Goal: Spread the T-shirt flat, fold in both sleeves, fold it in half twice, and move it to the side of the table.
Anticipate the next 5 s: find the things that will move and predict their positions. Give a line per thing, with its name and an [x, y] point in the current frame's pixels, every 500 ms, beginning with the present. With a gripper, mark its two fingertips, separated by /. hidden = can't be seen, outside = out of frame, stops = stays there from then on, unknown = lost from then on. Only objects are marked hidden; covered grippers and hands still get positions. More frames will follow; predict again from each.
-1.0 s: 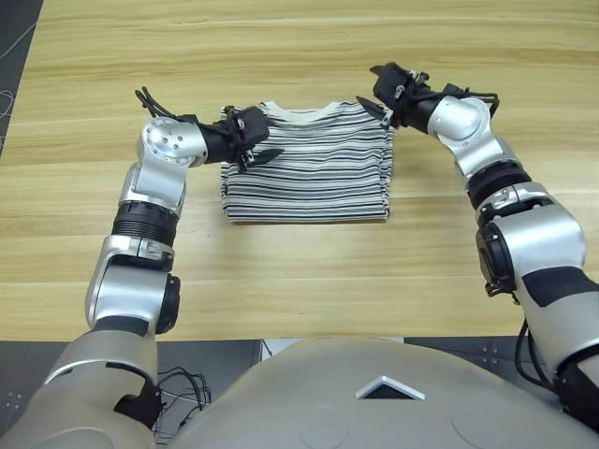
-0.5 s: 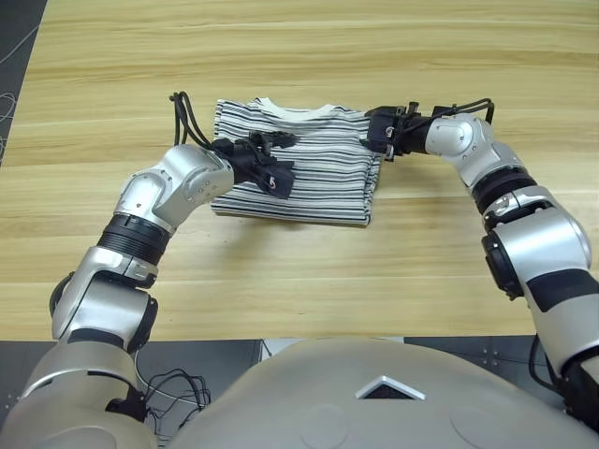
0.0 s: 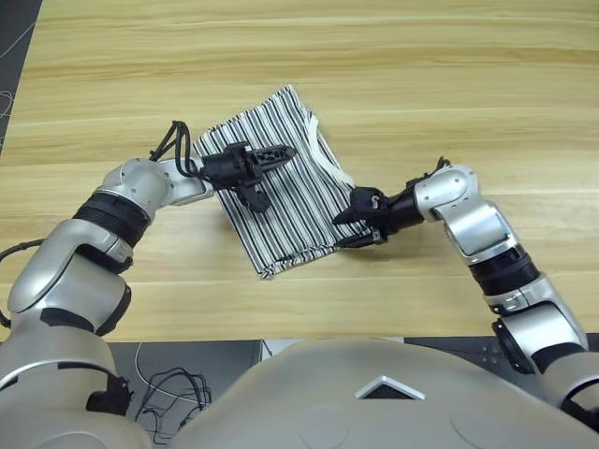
black and white striped T-shirt: [285, 182] [285, 182] [285, 182] [290, 179] [321, 177] [328, 178] [328, 178] [328, 178] [328, 178] [328, 178] [322, 198]
left gripper: [298, 151]/[289, 159] [302, 149]/[296, 153] [278, 102]/[274, 114] [261, 65]/[260, 84] [264, 60]/[262, 79] [234, 33]/[246, 64] [255, 185]/[256, 224] [260, 224]/[251, 264] [288, 221]/[280, 253] [294, 233]/[288, 248] [293, 261]/[289, 267]
right gripper: [333, 245]/[332, 222] [314, 220]/[314, 197] [310, 187]/[314, 165] [309, 155]/[316, 135] [346, 162]/[351, 140] [391, 116]/[402, 91] [424, 215]/[417, 173] [408, 243]/[392, 213] [389, 246]/[371, 216] [381, 244]/[371, 230] [385, 253]/[381, 246]

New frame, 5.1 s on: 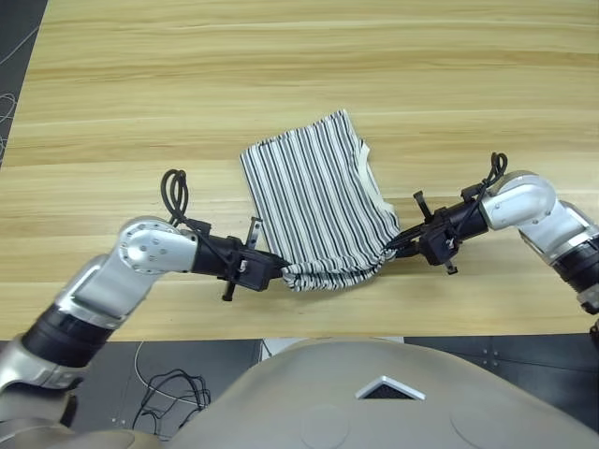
black and white striped T-shirt: [320, 203] [315, 221] [312, 206] [307, 196] [306, 195] [306, 195] [318, 185] [348, 162] [468, 148] [543, 146] [545, 147]
left gripper: [292, 267]/[289, 272] [265, 273]/[262, 280] [251, 224]/[248, 233] [248, 180]/[246, 190] [236, 158]/[236, 169] [220, 140]/[224, 152] [215, 127]/[222, 139] [227, 123]/[234, 135] [193, 56]/[206, 58] [172, 5]/[192, 3] [194, 3]/[224, 7]
right gripper: [387, 255]/[383, 249] [387, 263]/[384, 254] [370, 207]/[366, 196] [354, 170]/[352, 158] [331, 172]/[330, 158] [307, 182]/[305, 166] [307, 178]/[306, 160] [344, 152]/[345, 135] [482, 57]/[497, 50] [443, 36]/[461, 28] [367, 60]/[388, 42]

